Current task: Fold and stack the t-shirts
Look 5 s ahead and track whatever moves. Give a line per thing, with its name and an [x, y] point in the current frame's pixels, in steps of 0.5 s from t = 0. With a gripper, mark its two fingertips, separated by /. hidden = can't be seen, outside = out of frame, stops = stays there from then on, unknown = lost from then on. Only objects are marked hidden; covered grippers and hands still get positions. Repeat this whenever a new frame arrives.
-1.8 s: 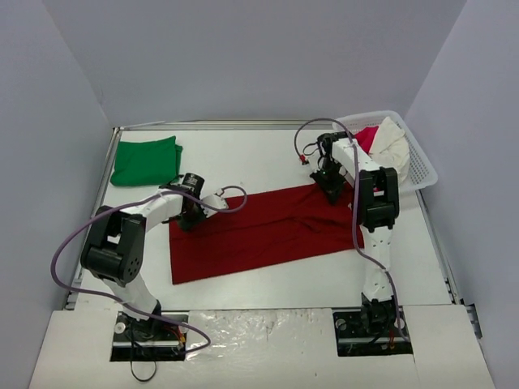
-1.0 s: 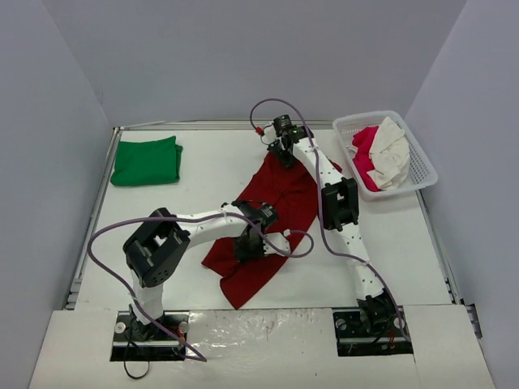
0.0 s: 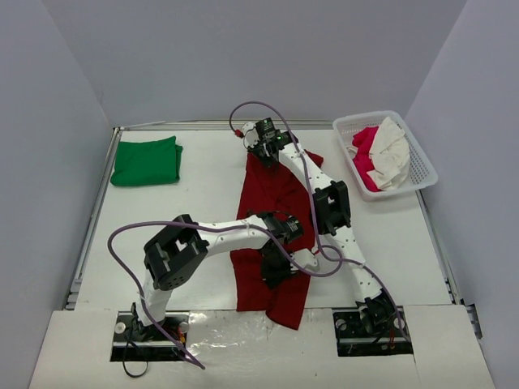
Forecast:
dark red t-shirt: [276, 233] [276, 233] [276, 233] [275, 233] [275, 226] [281, 195] [281, 186] stops
left gripper: [268, 285]/[272, 287] [226, 235]/[230, 236] [184, 218]/[188, 218] [179, 213]/[183, 214] [177, 212]/[181, 213] [179, 207]/[183, 208] [179, 204]/[183, 204] [180, 208]/[184, 210] [206, 231]/[209, 233] [222, 250]/[226, 251] [236, 261]/[240, 263]
right gripper: [268, 167]/[272, 166] [283, 148]/[287, 147] [300, 208]/[304, 207] [290, 219]/[294, 218] [286, 211]/[290, 210] [288, 173]/[293, 172] [288, 166]/[295, 163] [308, 187]/[324, 175] [348, 227]/[366, 218] [361, 221]/[381, 217] [366, 219]/[385, 217]

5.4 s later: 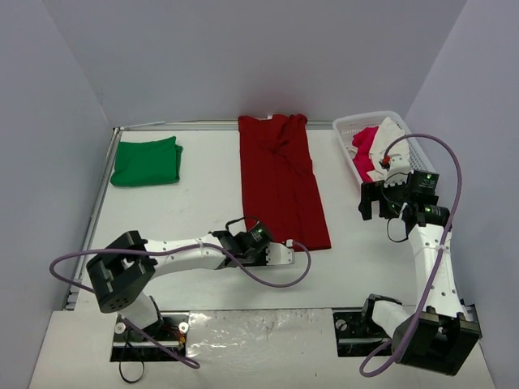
left gripper: [242, 264]/[247, 266] [246, 264]/[248, 267] [242, 264]/[244, 267] [234, 256]/[241, 252] [237, 260]/[246, 251] [240, 264]/[248, 252] [242, 261]/[249, 252] [242, 258]/[247, 252] [234, 254]/[239, 253] [238, 250]/[242, 250] [237, 250]/[241, 251]
right gripper: [366, 219]/[385, 217] [366, 219]/[385, 217] [366, 220]/[385, 217] [360, 220]/[379, 217] [359, 221]/[378, 217] [359, 221]/[378, 217] [359, 221]/[378, 217] [358, 222]/[377, 217] [353, 234]/[367, 223] [318, 251]/[336, 258] [314, 252]/[330, 256]

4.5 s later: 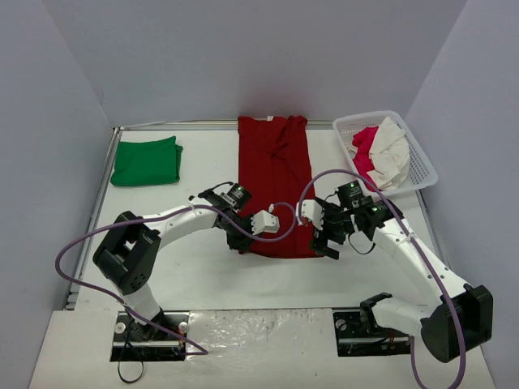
dark red t-shirt: [277, 189] [275, 189] [274, 190] [273, 190] [270, 191] [269, 193] [268, 195] [268, 195] [270, 197] [271, 199] [272, 202]
left gripper: [238, 250]/[242, 250] [237, 250]/[241, 251] [236, 250]/[240, 251] [232, 248]/[236, 249] [226, 245]/[230, 246] [225, 249]/[230, 250] [225, 253]/[230, 254] [225, 254]/[230, 254] [225, 254]/[229, 254] [223, 260]/[228, 261] [222, 267]/[226, 267]
right gripper: [318, 251]/[337, 259] [314, 252]/[331, 256] [310, 253]/[325, 254] [311, 248]/[326, 249] [314, 244]/[330, 245] [308, 256]/[322, 255] [302, 268]/[314, 266] [299, 262]/[308, 261] [306, 260]/[312, 259] [311, 255]/[317, 254] [317, 250]/[322, 248]

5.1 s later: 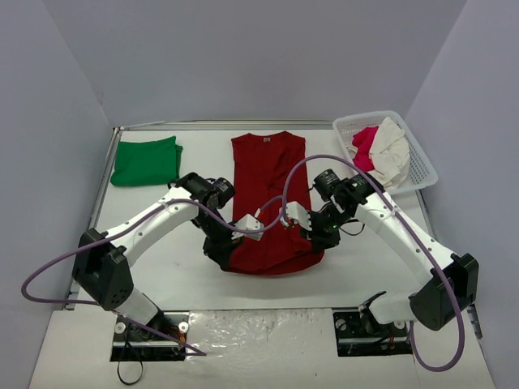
dark red t-shirt: [272, 205] [272, 204] [272, 197] [272, 193] [272, 189] stops
left gripper: [222, 268]/[226, 269] [221, 263]/[225, 264] [223, 232]/[227, 233] [227, 215]/[231, 215] [230, 197]/[234, 198] [230, 187]/[235, 187] [226, 187]/[231, 184] [222, 186]/[228, 181] [225, 196]/[231, 192] [231, 209]/[236, 208] [236, 220]/[240, 221]
right gripper: [317, 250]/[322, 249] [318, 248]/[323, 246] [315, 229]/[319, 228] [313, 213]/[318, 211] [312, 196]/[317, 195] [311, 184]/[316, 183] [309, 178]/[316, 178] [308, 172]/[316, 173] [305, 178]/[312, 178] [301, 187]/[307, 187] [298, 194]/[303, 192]

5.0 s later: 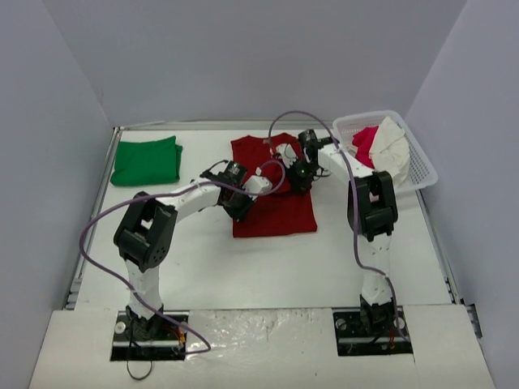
dark red t-shirt: [272, 187] [273, 186] [273, 186] [273, 186] [273, 186] [273, 186] [273, 186] [275, 189] [275, 198] [274, 207] [273, 209]
left gripper: [236, 220]/[240, 221] [235, 222]/[240, 223] [232, 223]/[239, 221] [231, 238]/[240, 235] [229, 241]/[238, 237] [229, 240]/[237, 237] [230, 240]/[236, 237] [226, 238]/[234, 236] [225, 243]/[232, 241] [225, 244]/[230, 242] [221, 234]/[225, 232]
right gripper: [298, 193]/[302, 191] [299, 183]/[304, 181] [307, 187]/[316, 184] [317, 217]/[328, 209] [318, 219]/[328, 211] [317, 224]/[325, 218] [317, 228]/[321, 225] [319, 230]/[323, 228] [324, 236]/[328, 233] [325, 237]/[329, 235] [322, 229]/[326, 227]

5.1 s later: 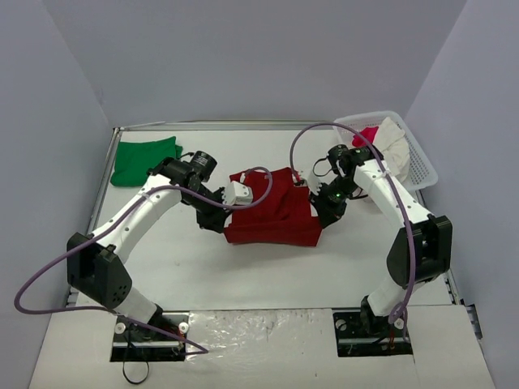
dark red t-shirt: [272, 209] [271, 203] [271, 202] [274, 196] [277, 191] [277, 185] stops
left gripper: [220, 232]/[225, 230] [225, 210]/[229, 209] [226, 193]/[230, 191] [230, 178]/[234, 177] [234, 179]/[238, 178] [234, 177]/[238, 176] [223, 164]/[242, 142] [191, 172]/[201, 145] [159, 182]/[160, 152] [167, 185]/[164, 154] [177, 188]/[170, 157]
right gripper: [322, 228]/[326, 225] [314, 199]/[318, 197] [309, 185]/[313, 183] [309, 172]/[313, 171] [307, 171]/[312, 169] [307, 164]/[312, 162] [310, 162]/[323, 152] [270, 189]/[291, 187] [227, 218]/[257, 224] [223, 221]/[250, 224] [226, 215]/[247, 217]

